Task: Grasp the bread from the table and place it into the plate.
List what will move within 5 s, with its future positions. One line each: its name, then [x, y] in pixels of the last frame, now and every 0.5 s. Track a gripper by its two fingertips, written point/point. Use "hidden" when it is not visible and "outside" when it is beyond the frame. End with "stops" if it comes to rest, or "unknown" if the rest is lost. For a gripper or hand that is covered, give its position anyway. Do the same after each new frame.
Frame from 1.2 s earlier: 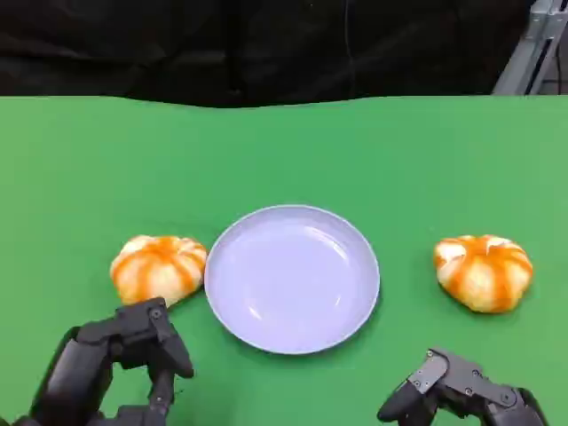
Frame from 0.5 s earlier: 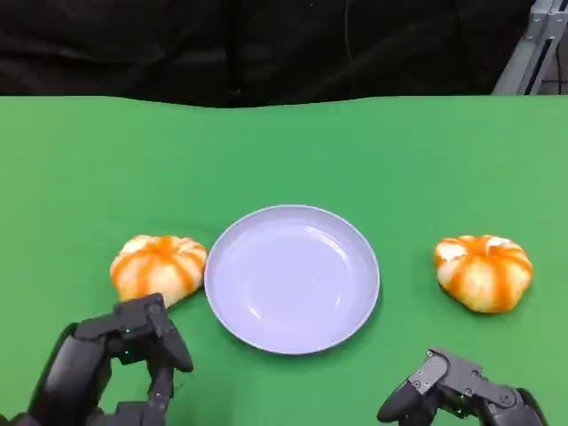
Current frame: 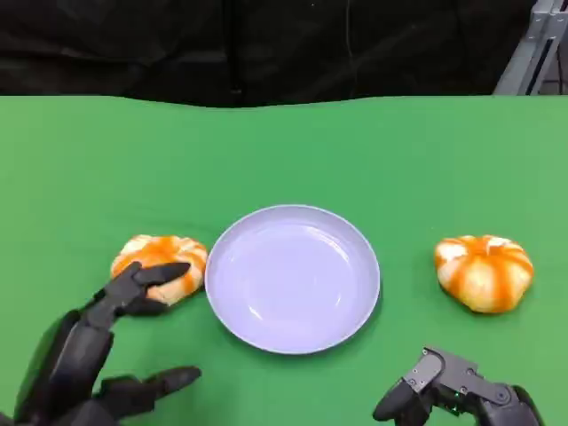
orange-striped bread roll: [159, 272] [159, 272] [159, 272] [159, 272] [165, 254] [174, 231] [182, 209] [261, 225] [291, 271] [287, 291] [280, 301]
left gripper: [200, 372]/[189, 265] [196, 350]/[183, 228] [182, 309]/[183, 215] [167, 300]/[171, 236] [172, 287]/[175, 227] [182, 271]/[183, 209] [192, 255]/[192, 192] [261, 271]/[274, 210] [275, 294]/[308, 238] [274, 299]/[308, 238] [273, 292]/[300, 221]
right gripper: [404, 424]/[375, 416] [399, 424]/[368, 415] [397, 424]/[366, 416] [396, 424]/[365, 418] [396, 424]/[365, 419] [395, 424]/[365, 420] [395, 424]/[364, 421] stops

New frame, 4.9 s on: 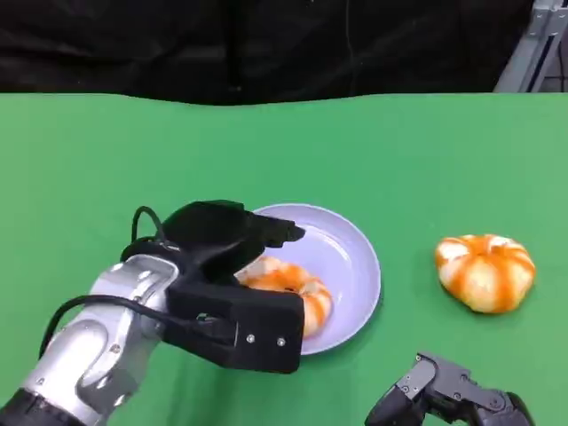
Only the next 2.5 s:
left gripper: [272, 299]/[304, 233] [228, 281]/[259, 239] [176, 298]/[213, 290] [163, 329]/[196, 331] [165, 358]/[192, 364] [166, 375]/[189, 384]
right gripper: [397, 424]/[367, 424] [395, 424]/[365, 423] [394, 424]/[363, 423] [402, 421]/[373, 417] [416, 414]/[390, 405] [424, 409]/[400, 398]

